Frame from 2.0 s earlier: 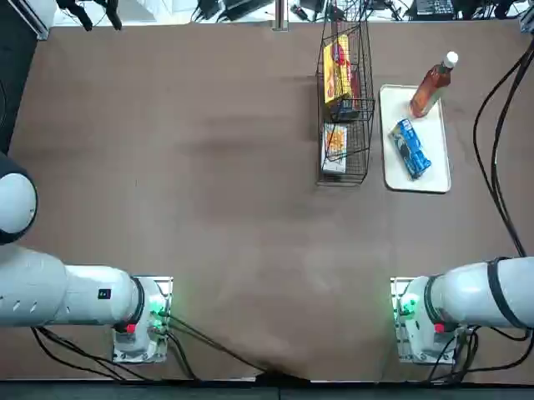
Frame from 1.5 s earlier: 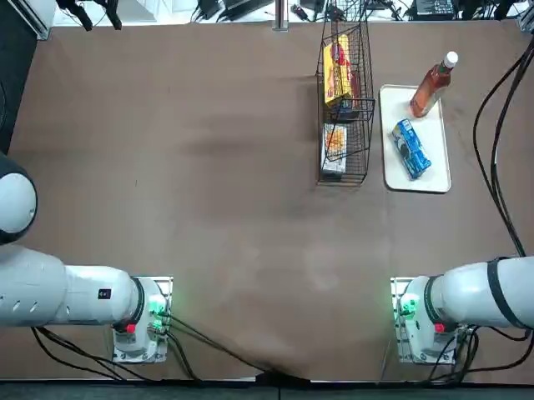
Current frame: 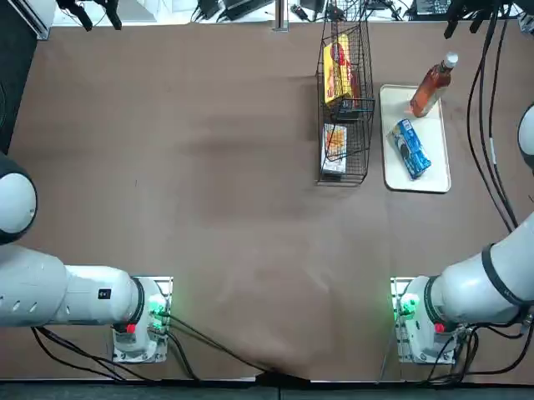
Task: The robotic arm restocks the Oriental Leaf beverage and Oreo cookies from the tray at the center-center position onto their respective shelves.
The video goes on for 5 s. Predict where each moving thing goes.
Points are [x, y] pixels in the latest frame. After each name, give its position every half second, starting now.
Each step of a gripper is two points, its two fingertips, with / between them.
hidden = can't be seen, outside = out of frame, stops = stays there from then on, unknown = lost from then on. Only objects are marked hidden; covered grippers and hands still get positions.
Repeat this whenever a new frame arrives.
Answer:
right gripper: [446, 38]/[472, 33] [447, 41]/[472, 36] [447, 43]/[472, 39] [443, 50]/[468, 46] [440, 57]/[464, 53] [437, 62]/[460, 58] [436, 66]/[460, 62] [436, 68]/[459, 64] [436, 68]/[456, 67] [438, 69]/[455, 68] [437, 64]/[453, 63]

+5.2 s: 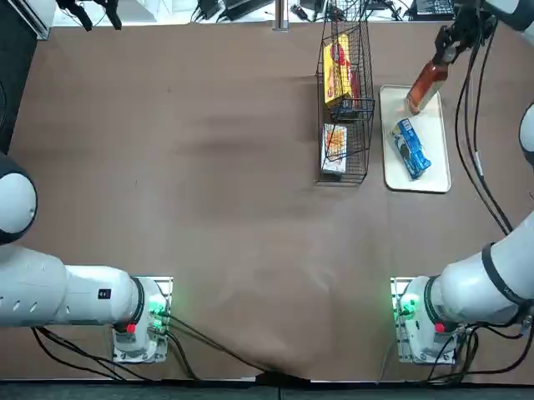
amber tea bottle with white cap: [429, 82] [424, 50] [415, 37] [401, 45] [390, 61] [385, 72] [380, 73] [371, 75] [364, 82] [358, 93] [356, 98]
right gripper: [436, 62]/[453, 61] [438, 26]/[453, 30] [435, 7]/[450, 16] [424, 14]/[438, 28] [415, 30]/[428, 45] [408, 46]/[421, 62] [404, 46]/[416, 64] [395, 48]/[406, 67] [388, 54]/[398, 73] [380, 65]/[392, 83] [376, 72]/[388, 89]

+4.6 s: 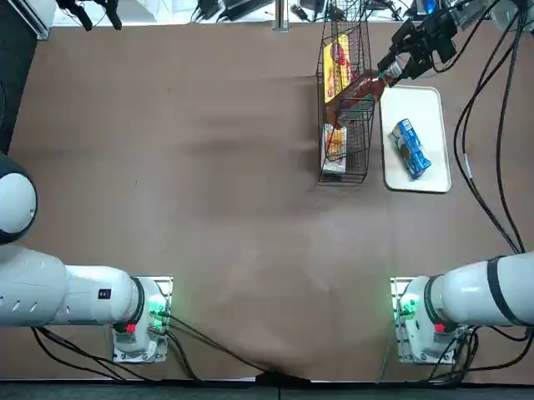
amber tea bottle with white cap: [357, 95] [355, 99] [351, 105] stops
right gripper: [379, 68]/[390, 85] [375, 72]/[388, 90] [370, 79]/[382, 95] [369, 79]/[382, 96] [369, 77]/[383, 96] [373, 71]/[388, 93] [388, 63]/[402, 87] [405, 66]/[421, 86] [416, 84]/[435, 96] [422, 105]/[442, 108] [415, 124]/[434, 123]

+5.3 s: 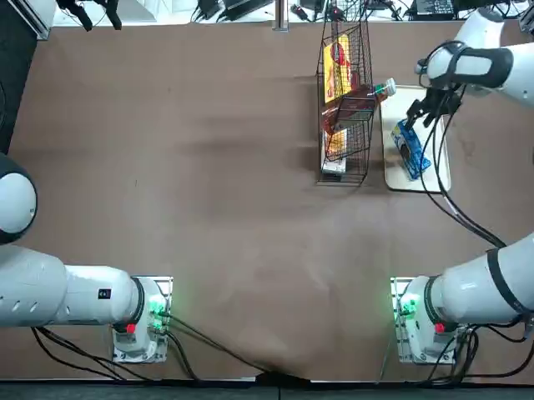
blue Oreo cookie box: [411, 148] [411, 148] [411, 148] [411, 148] [411, 148] [412, 146] [416, 122] [421, 79] [426, 35] [418, 11] [398, 6]
right gripper: [408, 127]/[426, 126] [400, 137]/[420, 132] [400, 140]/[419, 135] [400, 144]/[418, 138] [400, 148]/[418, 142] [403, 147]/[419, 140] [407, 122]/[425, 116] [411, 75]/[433, 70] [415, 28]/[440, 24] [417, 5]/[444, 2] outside

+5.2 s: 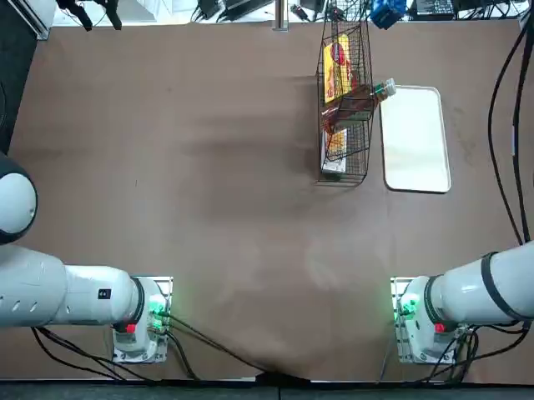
blue Oreo cookie box: [388, 3] [372, 11] [360, 16] [357, 16] [356, 19] [355, 22] [353, 32] stops
right gripper: outside outside [348, 5]/[377, 6] [346, 5]/[373, 8] [345, 8]/[372, 11] [344, 11]/[371, 15] [342, 11]/[370, 21] [341, 6]/[374, 21] outside outside outside

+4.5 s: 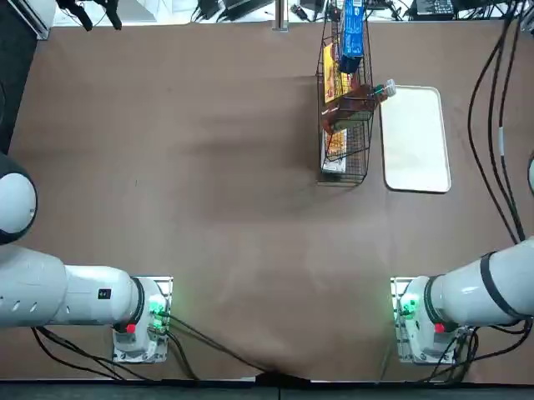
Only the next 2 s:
right gripper: outside outside [443, 24]/[475, 23] [454, 34]/[486, 32] [465, 41]/[497, 37]

